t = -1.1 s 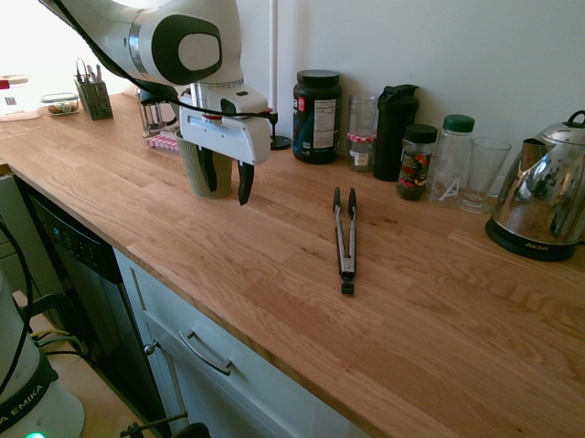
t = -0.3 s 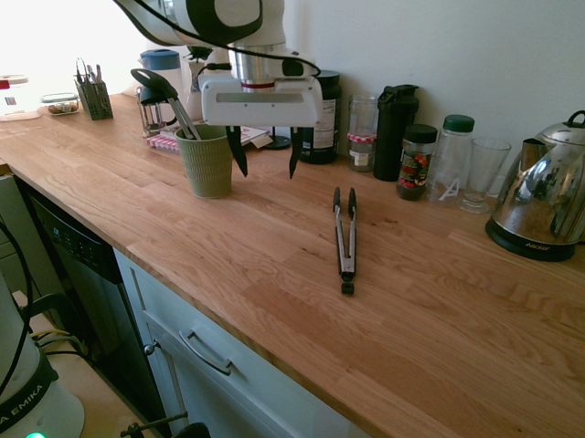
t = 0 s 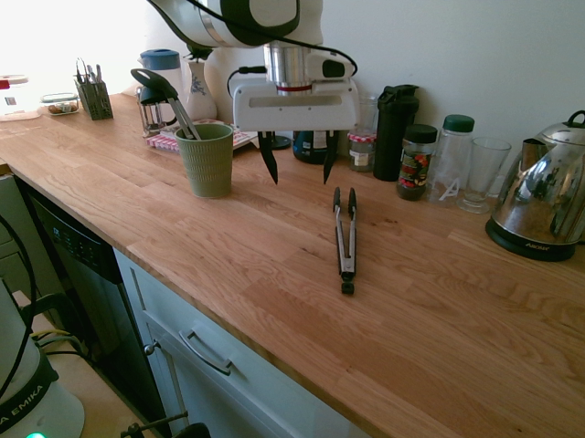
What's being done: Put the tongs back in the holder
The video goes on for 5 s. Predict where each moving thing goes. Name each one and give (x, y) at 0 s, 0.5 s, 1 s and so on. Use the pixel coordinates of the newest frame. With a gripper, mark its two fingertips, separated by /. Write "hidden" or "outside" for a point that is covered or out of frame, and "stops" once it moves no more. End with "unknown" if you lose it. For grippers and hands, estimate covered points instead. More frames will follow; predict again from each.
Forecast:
metal tongs with black tips: (346, 241) (346, 241) (346, 241) (351, 241) (347, 241) (338, 239) (344, 228) (336, 156) (289, 85) (243, 44) (228, 55)
gripper: (324, 179)/(279, 179) (337, 206)/(295, 206) (348, 220)/(307, 220) (353, 222)/(312, 221) (345, 221)/(317, 221) (335, 221)/(328, 221) (338, 212)/(337, 212) (341, 140)/(341, 140) (285, 65)/(285, 65) (242, 24)/(242, 24) (227, 38)/(227, 38)

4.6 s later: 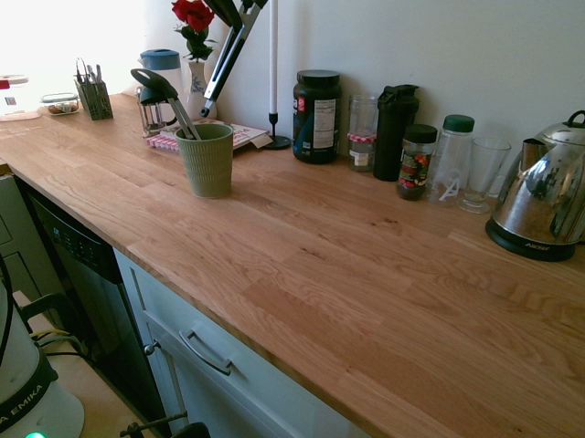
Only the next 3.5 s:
metal tongs with black tips: (236, 38) (226, 59) (233, 71) (238, 81) (237, 91) (233, 103) (229, 117) (226, 121)
gripper: (238, 25)/(238, 25) (229, 43)/(229, 43) (234, 54)/(234, 54) (239, 58)/(239, 58) (238, 68)/(238, 68) (236, 83)/(236, 83) (235, 98)/(235, 98) (230, 98)/(230, 98)

